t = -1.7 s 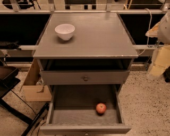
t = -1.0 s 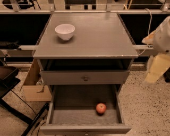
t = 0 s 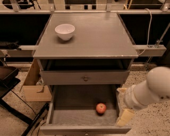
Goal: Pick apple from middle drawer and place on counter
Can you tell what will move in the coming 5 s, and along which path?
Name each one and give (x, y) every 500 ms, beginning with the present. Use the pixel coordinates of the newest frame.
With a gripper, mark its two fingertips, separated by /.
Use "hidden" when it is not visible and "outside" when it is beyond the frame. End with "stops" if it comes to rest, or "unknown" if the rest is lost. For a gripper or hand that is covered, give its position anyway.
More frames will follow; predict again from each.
robot gripper with yellow fingers: (117, 90)/(118, 125) (115, 94)/(114, 125) (112, 94)/(110, 123) (109, 92)/(107, 119) (107, 91)/(105, 117) (105, 92)/(103, 117) (102, 94)/(101, 117) (97, 100)/(96, 114) (95, 102)/(95, 113) (95, 102)/(95, 113) (95, 102)/(96, 115)

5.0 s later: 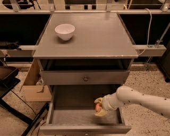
red apple: (101, 108) (103, 90) (106, 72) (109, 56) (110, 45) (111, 34) (110, 28) (109, 25) (107, 25) (104, 28) (103, 29)
robot gripper with yellow fingers: (95, 102)/(96, 115) (96, 84)/(98, 98) (98, 65)/(100, 80) (99, 49)/(102, 65) (101, 38)/(103, 54) (103, 28)/(104, 43) (102, 22)/(103, 36) (102, 18)/(102, 31) (101, 19)/(101, 30) (99, 21)/(98, 32) (99, 22)/(97, 32)

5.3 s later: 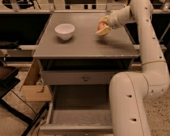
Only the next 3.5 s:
red apple: (103, 29) (103, 29) (103, 26) (104, 22) (107, 24) stops
robot gripper with yellow fingers: (99, 22)/(97, 32) (99, 22)/(97, 34) (101, 18)/(98, 37) (106, 14)/(103, 35) (116, 15)/(114, 23) (131, 17)/(129, 20) (135, 18)/(134, 20) (134, 18)/(134, 21)

